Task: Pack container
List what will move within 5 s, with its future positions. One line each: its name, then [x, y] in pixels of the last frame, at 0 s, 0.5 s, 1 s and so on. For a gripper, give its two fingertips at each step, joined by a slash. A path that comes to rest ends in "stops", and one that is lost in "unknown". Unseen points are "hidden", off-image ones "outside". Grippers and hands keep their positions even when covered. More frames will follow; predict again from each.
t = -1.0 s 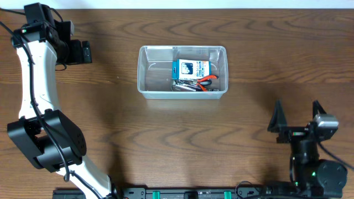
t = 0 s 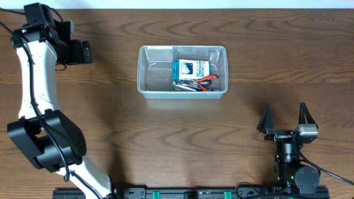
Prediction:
robot's left gripper: [62, 60]/[90, 57] [62, 60]/[90, 57] [62, 60]/[90, 57] [62, 60]/[90, 57] [62, 60]/[90, 57] [67, 43]/[99, 44] [92, 36]/[131, 50] [88, 91]/[123, 100] [93, 101]/[128, 110] [85, 95]/[123, 103] [83, 101]/[121, 107]
robot's right gripper: [267, 103]/[300, 103] [261, 109]/[292, 109] stops

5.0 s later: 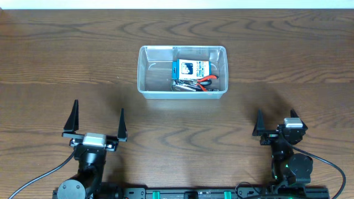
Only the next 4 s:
robot's left gripper: [83, 101]/[121, 107] [83, 101]/[120, 104] [88, 102]/[122, 105] [98, 109]/[128, 113] stops

